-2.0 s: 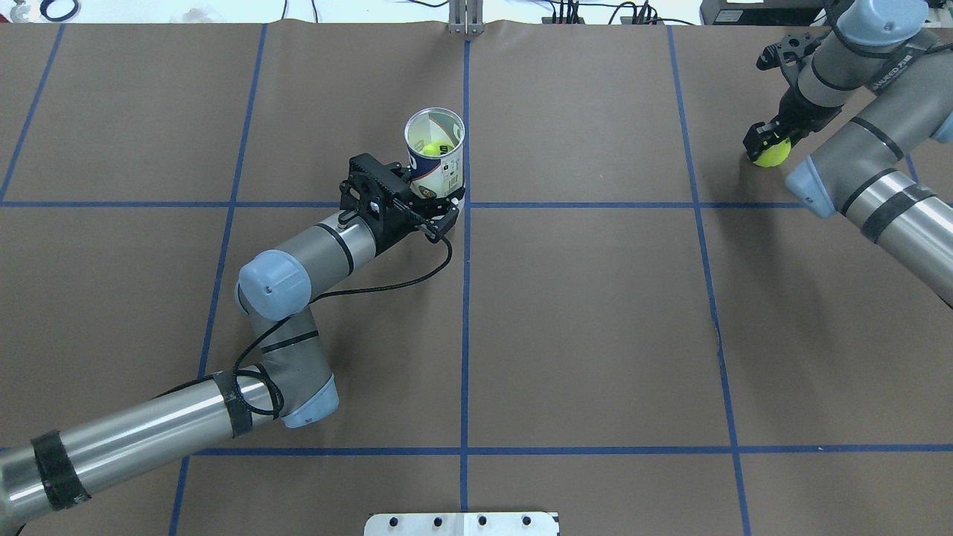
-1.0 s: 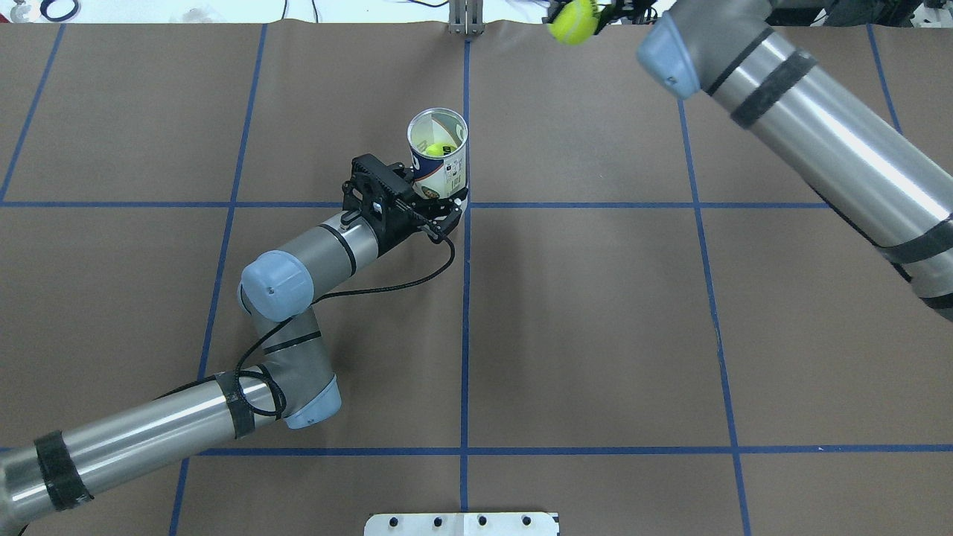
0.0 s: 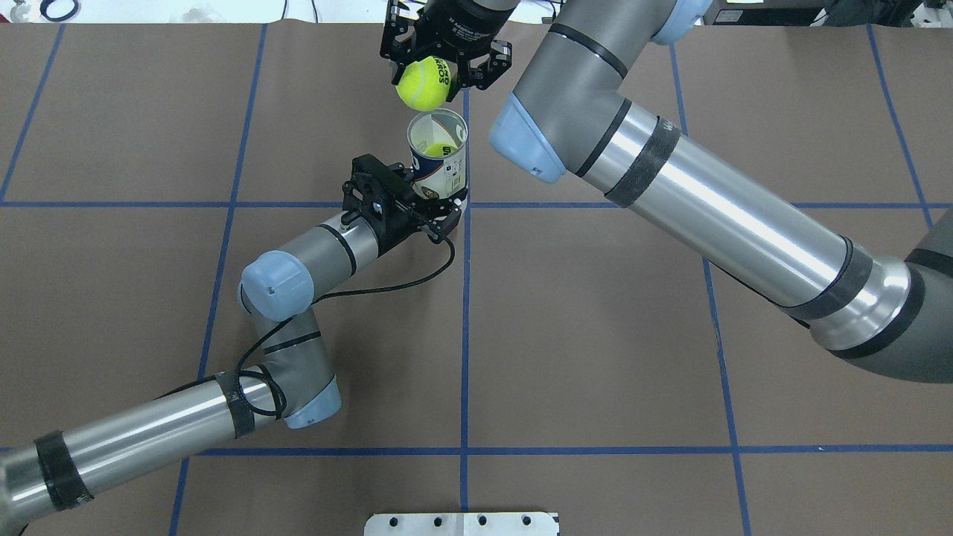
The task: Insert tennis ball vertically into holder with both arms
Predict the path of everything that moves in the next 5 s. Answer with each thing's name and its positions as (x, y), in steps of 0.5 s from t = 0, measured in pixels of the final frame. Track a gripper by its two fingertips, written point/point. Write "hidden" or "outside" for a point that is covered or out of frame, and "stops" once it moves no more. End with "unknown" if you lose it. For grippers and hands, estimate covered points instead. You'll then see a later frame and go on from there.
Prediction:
yellow tennis ball: (424, 83) (435, 111) (441, 130) (437, 132) (436, 136) (436, 141) (436, 155) (435, 175) (435, 179) (434, 180) (426, 185)
clear tennis ball can: (439, 165) (439, 165) (439, 165) (438, 167) (437, 168) (437, 169) (435, 173) (434, 178) (434, 179) (432, 180) (424, 180)
robot's left gripper: (435, 168)/(465, 191) (435, 168)/(464, 191) (434, 167)/(463, 190) (433, 167)/(463, 190) (434, 167)/(463, 190) (432, 171)/(461, 194) (430, 172)/(462, 197) (428, 171)/(462, 198) (423, 168)/(462, 200) (419, 170)/(459, 203) (391, 180)/(431, 214)
robot's right gripper: (399, 82)/(445, 96) (409, 110)/(455, 123) (418, 128)/(464, 140) (414, 132)/(462, 145) (403, 122)/(469, 143) (421, 109)/(485, 131) (439, 107)/(503, 129) (441, 108)/(505, 130) (441, 108)/(504, 130) (442, 105)/(505, 127) (453, 108)/(516, 130)

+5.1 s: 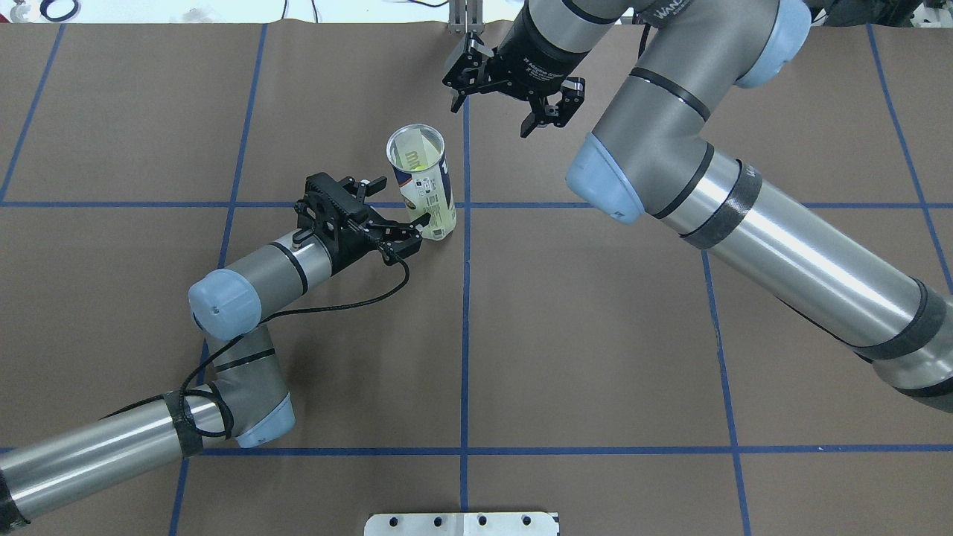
robot's left gripper: (387, 182)/(427, 216) (352, 201)/(390, 236) (290, 202)/(326, 240) (175, 141)/(216, 171) (56, 107)/(107, 131) outside outside outside outside stops
robot's right gripper: (457, 109)/(520, 131) (481, 102)/(543, 126) (565, 95)/(624, 112) (704, 97)/(760, 97) (829, 125)/(883, 114) (943, 161)/outside outside outside outside outside outside

